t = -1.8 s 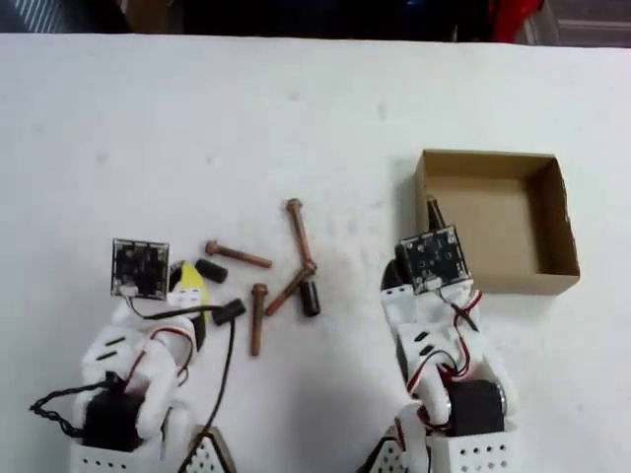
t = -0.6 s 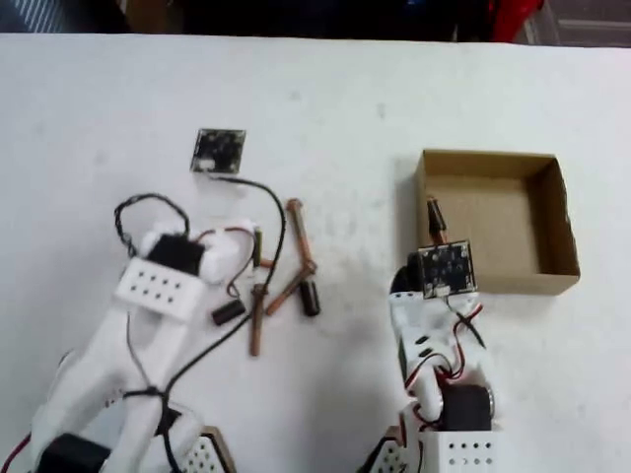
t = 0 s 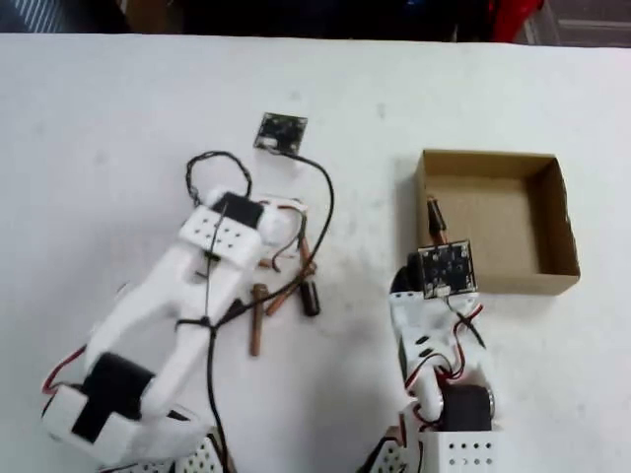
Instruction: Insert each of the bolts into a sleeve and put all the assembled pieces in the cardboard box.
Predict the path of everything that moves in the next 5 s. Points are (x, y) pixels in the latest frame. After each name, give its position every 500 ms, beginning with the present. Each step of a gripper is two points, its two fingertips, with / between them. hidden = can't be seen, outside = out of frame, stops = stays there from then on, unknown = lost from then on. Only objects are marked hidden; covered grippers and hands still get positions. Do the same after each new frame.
copper-coloured bolt: (300, 232) (300, 232) (299, 231) (294, 231) (288, 231) (281, 219) (273, 209) (258, 211) (237, 218) (228, 181) (218, 177)
black sleeve: (415, 265) (415, 266) (414, 266) (414, 266) (414, 266) (412, 266) (394, 257) (359, 251) (321, 252) (294, 254) (294, 252)
left gripper: (269, 223)/(300, 229) (274, 216)/(309, 213) (279, 211)/(317, 199) (278, 213)/(308, 202) (278, 214)/(297, 209) (277, 199)/(289, 199) (273, 185)/(286, 188) (256, 185)/(271, 187) (231, 190)/(250, 191) (216, 161)/(237, 160) (198, 157)/(219, 153)
right gripper: (405, 267)/(424, 265) (405, 268)/(423, 266) (404, 268)/(423, 266) (404, 268)/(423, 266) (404, 268)/(423, 266) (402, 269)/(421, 266) (383, 258)/(402, 253) (347, 251)/(368, 243) (308, 252)/(328, 240) (281, 255)/(301, 241) (280, 254)/(302, 241)

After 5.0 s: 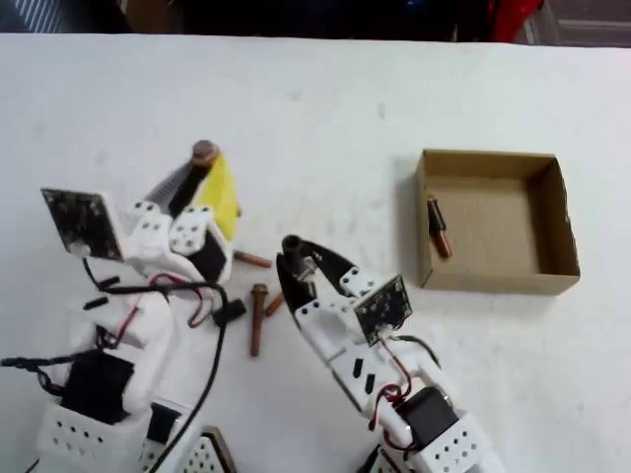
copper-coloured bolt: (218, 177) (273, 190) (276, 195) (281, 200) (287, 206) (283, 207) (277, 207) (280, 210) (285, 226) (289, 244) (290, 242)
left gripper: (198, 157)/(219, 153) (256, 171)/(279, 171) (258, 176)/(281, 176) (265, 182)/(287, 183) (274, 189)/(295, 190) (269, 190)/(290, 191) (260, 190)/(283, 191) (265, 194)/(287, 194) (272, 209)/(294, 210) (276, 228)/(300, 229) (277, 225)/(319, 233)

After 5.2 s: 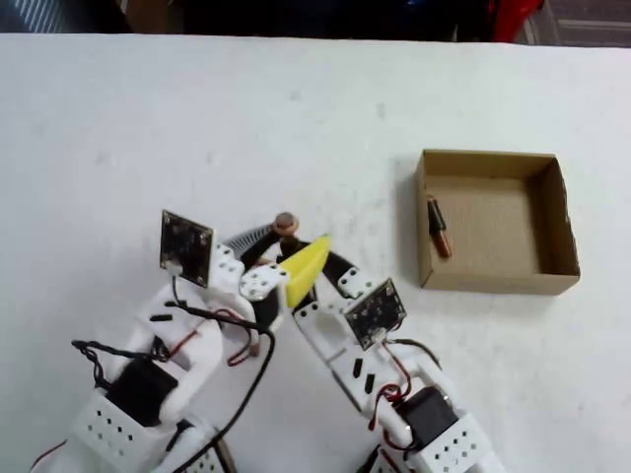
copper-coloured bolt: (290, 242) (295, 249) (309, 250) (344, 248) (375, 245) (407, 235) (482, 210) (490, 217) (486, 221) hidden hidden
black sleeve: (292, 253) (295, 256) (309, 251) (344, 249) (375, 247) (407, 235) (476, 201) hidden hidden hidden hidden
left gripper: (277, 225)/(328, 235) (260, 208)/(305, 220) (218, 184)/(265, 190) (188, 203)/(213, 206) (160, 222)/(165, 222) (142, 242)/(147, 243) (153, 271)/(159, 270) (156, 278)/(163, 277) stops
right gripper: (279, 255)/(300, 241) (281, 257)/(303, 243) (296, 247)/(318, 235) (330, 244)/(353, 234) (361, 241)/(384, 232) (393, 230)/(415, 222) (473, 203)/(492, 201) (483, 209)/(503, 207) (470, 210)/(493, 207) (451, 209)/(479, 201) (417, 211)/(450, 199)

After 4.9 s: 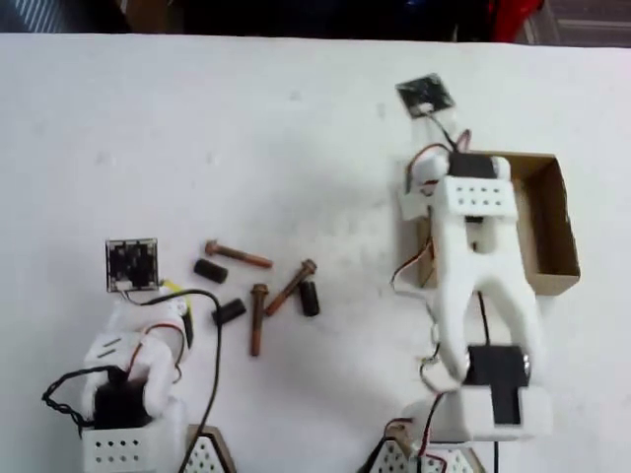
black sleeve: (310, 299) (310, 299) hidden hidden hidden hidden hidden hidden hidden hidden (383, 251)
left gripper: (158, 281)/(165, 280) (141, 289)/(149, 287) (136, 290)/(144, 288) (136, 290)/(144, 288) (136, 290)/(144, 288) (136, 290)/(144, 288) (137, 290)/(145, 288) (139, 290)/(147, 288) (147, 292)/(155, 291) (156, 294)/(164, 294) (162, 295)/(170, 296)
right gripper: (435, 208)/(468, 197) (344, 225)/(375, 207) (307, 288)/(334, 268) (296, 295)/(324, 279) (299, 300)/(321, 291) (322, 286)/(343, 278) (345, 273)/(365, 265) (363, 261)/(383, 255) (366, 257)/(386, 251) (368, 253)/(389, 247) (370, 251)/(392, 245)

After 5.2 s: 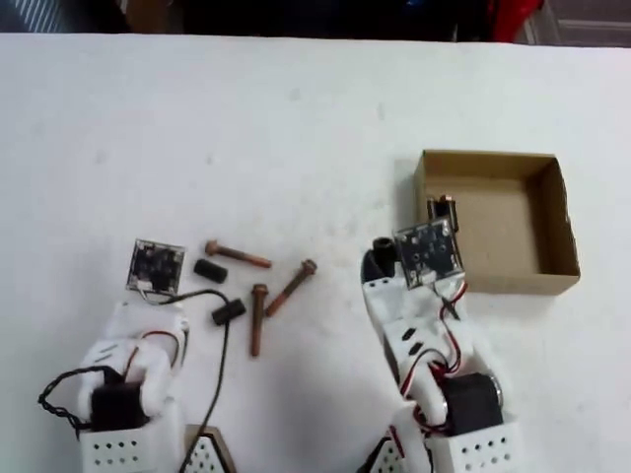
black sleeve: (385, 253) (383, 253) (367, 251) (383, 240) (399, 228) (409, 221) stops
copper-coloured bolt: (292, 287) (292, 287) (292, 287) (292, 287) (292, 287) (292, 287) (293, 289) (300, 298) (301, 298) (301, 298) hidden
left gripper: (162, 294)/(170, 295) (172, 294)/(179, 296) (173, 295)/(180, 297) (209, 281)/(221, 288) (245, 267)/(262, 279) (272, 257)/(294, 274) (285, 254)/(311, 275) (291, 256)/(315, 285) (304, 274)/(320, 289) (307, 278)/(321, 289) (307, 273)/(318, 284)
right gripper: (372, 251)/(394, 245) (368, 248)/(391, 242) (352, 245)/(376, 238) (369, 232)/(393, 227) (387, 219)/(411, 216) (397, 211)/(421, 209) stops

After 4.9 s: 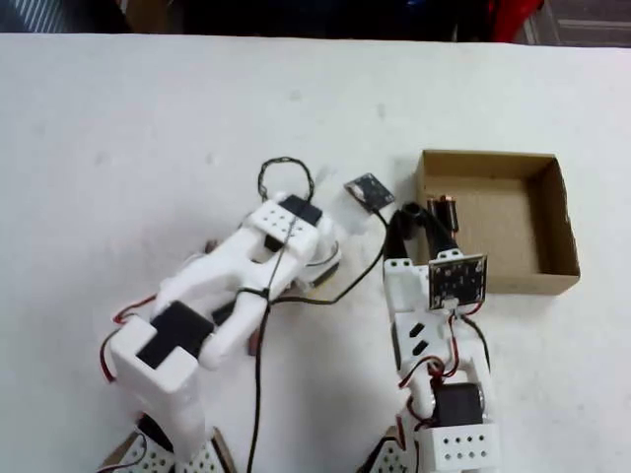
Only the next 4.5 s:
black sleeve: (409, 221) (409, 221) (409, 221) (409, 221) (394, 225) (346, 232) (323, 241) (304, 248) stops
copper-coloured bolt: hidden hidden hidden hidden hidden hidden hidden (255, 199) (277, 197) (282, 195)
left gripper: (307, 273)/(318, 284) (307, 273)/(318, 284) (308, 274)/(320, 285) (310, 275)/(321, 286) (303, 247)/(315, 259) (242, 214)/(257, 225) (238, 194)/(258, 200) (239, 178)/(264, 181) (259, 178)/(283, 181) (261, 177)/(287, 178)
right gripper: (398, 211)/(422, 209) (398, 211)/(422, 209) (398, 211)/(422, 209) (398, 211)/(422, 209) (383, 217)/(406, 212) (332, 227)/(355, 217) (308, 237)/(331, 225) (289, 245)/(312, 232) stops

